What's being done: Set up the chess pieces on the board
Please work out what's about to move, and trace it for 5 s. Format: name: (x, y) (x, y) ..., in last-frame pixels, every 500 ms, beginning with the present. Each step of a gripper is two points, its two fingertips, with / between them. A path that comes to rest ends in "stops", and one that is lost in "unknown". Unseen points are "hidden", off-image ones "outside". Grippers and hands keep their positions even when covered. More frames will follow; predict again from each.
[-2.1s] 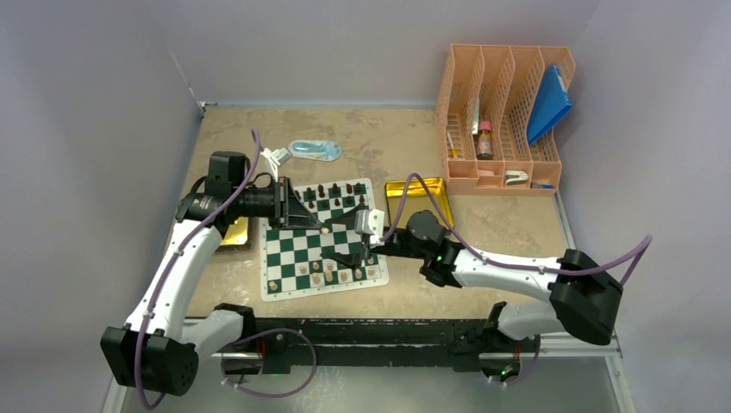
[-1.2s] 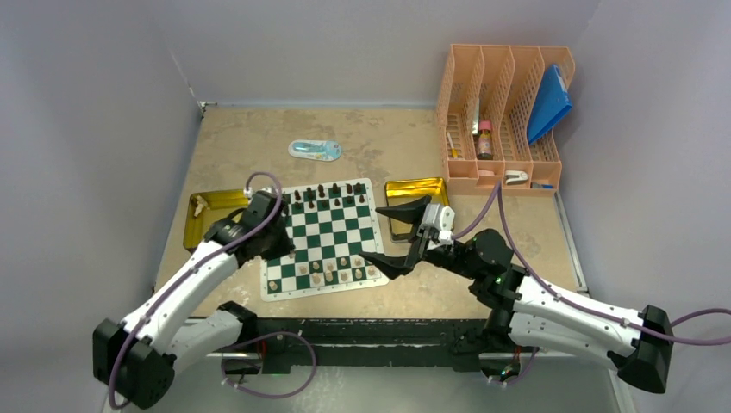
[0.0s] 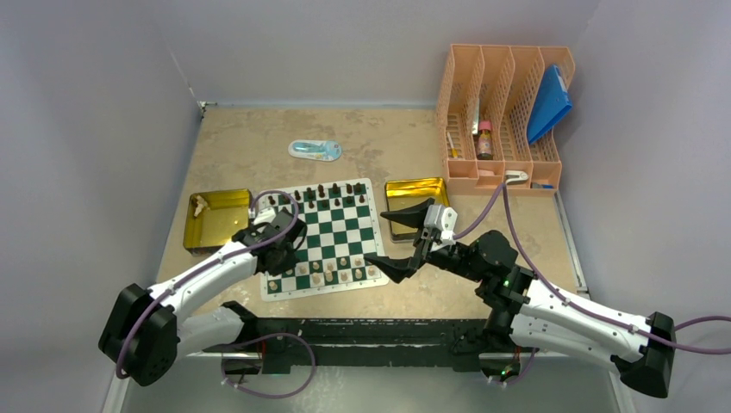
robot's left gripper: (286, 266)/(288, 265) (285, 266)/(289, 265) (283, 269)/(288, 267) (282, 268)/(291, 265) (283, 253)/(301, 246) (243, 209)/(259, 203) (207, 201)/(220, 197) (203, 199)/(213, 195) (196, 202)/(206, 198) stops

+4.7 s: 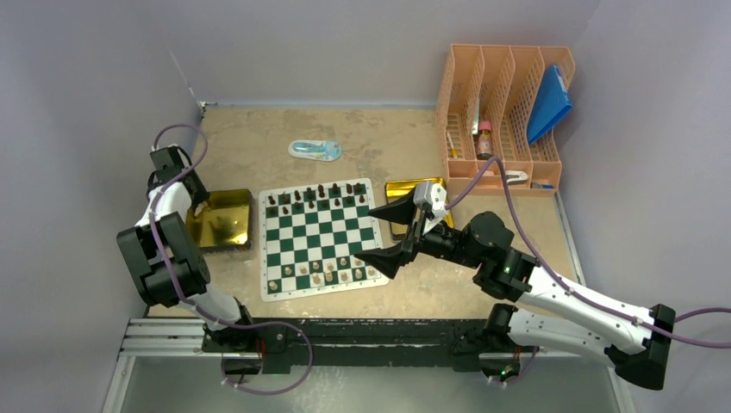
robot's left gripper: (195, 202)/(203, 198) (197, 204)/(203, 202) (192, 198)/(200, 195) (192, 198)/(202, 195) (192, 195)/(200, 193) (199, 200)/(205, 199) (197, 197)/(202, 196) (196, 195)/(200, 194) (197, 195)/(202, 195) (199, 196)/(201, 195) (208, 193)/(210, 193)

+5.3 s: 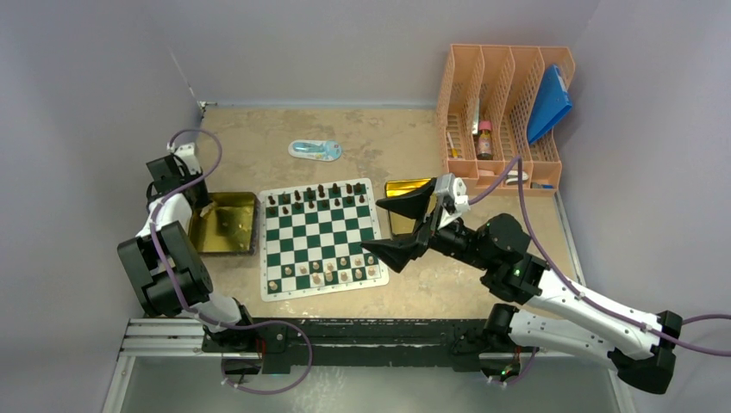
robot's right gripper: (362, 240)/(376, 202) (366, 239)/(381, 205) (328, 226)/(351, 204) (335, 225)/(357, 202) (339, 223)/(361, 196) (343, 220)/(366, 192) (346, 222)/(368, 195) (333, 221)/(354, 200) (272, 217)/(288, 211) (243, 228)/(255, 225) (247, 226)/(257, 224)

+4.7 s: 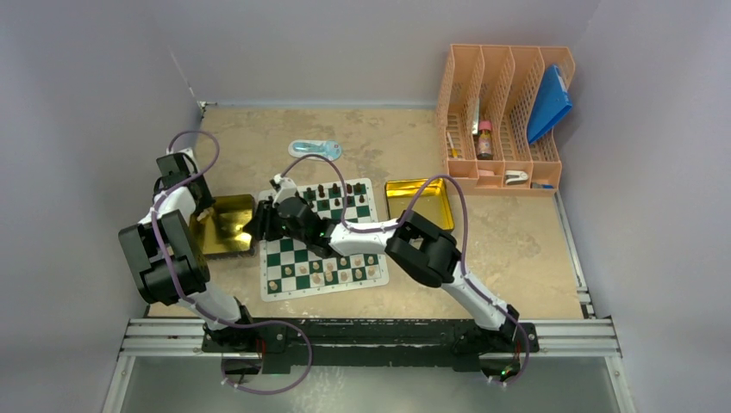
light wooden chess piece: (202, 216) (206, 216) (204, 214) hidden hidden (282, 197) (317, 236) (311, 260) (299, 272) hidden (288, 284)
light wooden chess piece: (209, 212) (212, 212) (214, 211) (222, 211) (226, 211) hidden (226, 211) stops
robot's left gripper: (206, 204)/(208, 203) (210, 204)/(212, 204) (212, 203)/(214, 203) (209, 195)/(211, 194) (215, 186)/(217, 185) (260, 183)/(261, 183) (323, 229)/(325, 229) (304, 253)/(306, 252) (290, 272)/(292, 271) (293, 274)/(295, 273) (297, 273)/(298, 272)
robot's right gripper: (245, 227)/(256, 225) (248, 227)/(256, 226) (249, 226)/(255, 225) (247, 228)/(255, 227) (247, 219)/(261, 213) (303, 221)/(320, 208) (352, 219)/(369, 205) (368, 221)/(386, 209) stops

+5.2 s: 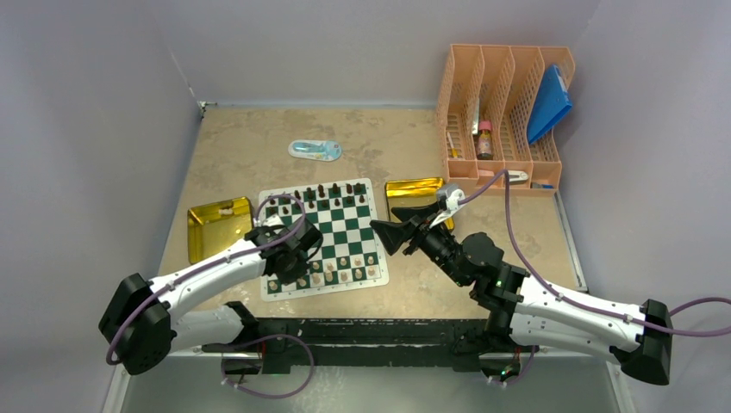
robot's left gripper: (297, 276)/(299, 275) (297, 276)/(298, 275) (295, 278)/(301, 275) (291, 266)/(298, 262) (252, 216)/(258, 211) (214, 210)/(216, 203) (228, 221)/(230, 215) (226, 215)/(227, 207) (228, 217)/(229, 209) stops

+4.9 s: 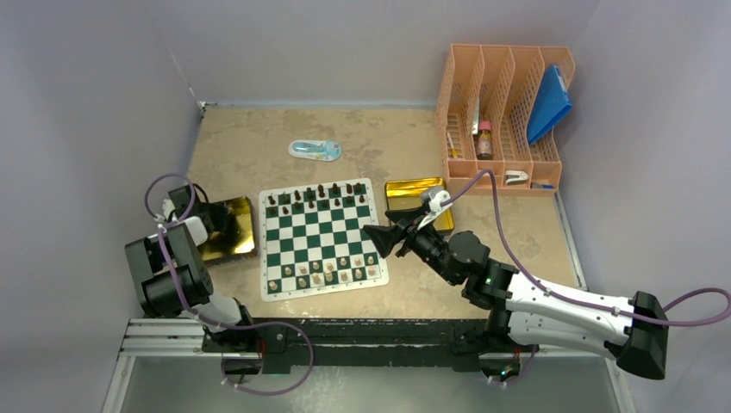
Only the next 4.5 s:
robot's left gripper: (228, 213)/(228, 212) (225, 227)/(226, 217) (219, 221)/(220, 211) (216, 220)/(217, 210) (216, 219)/(217, 210) (217, 225)/(217, 216) (217, 215)/(217, 206) (222, 218)/(222, 209) (222, 214)/(222, 208) (217, 220)/(217, 209)

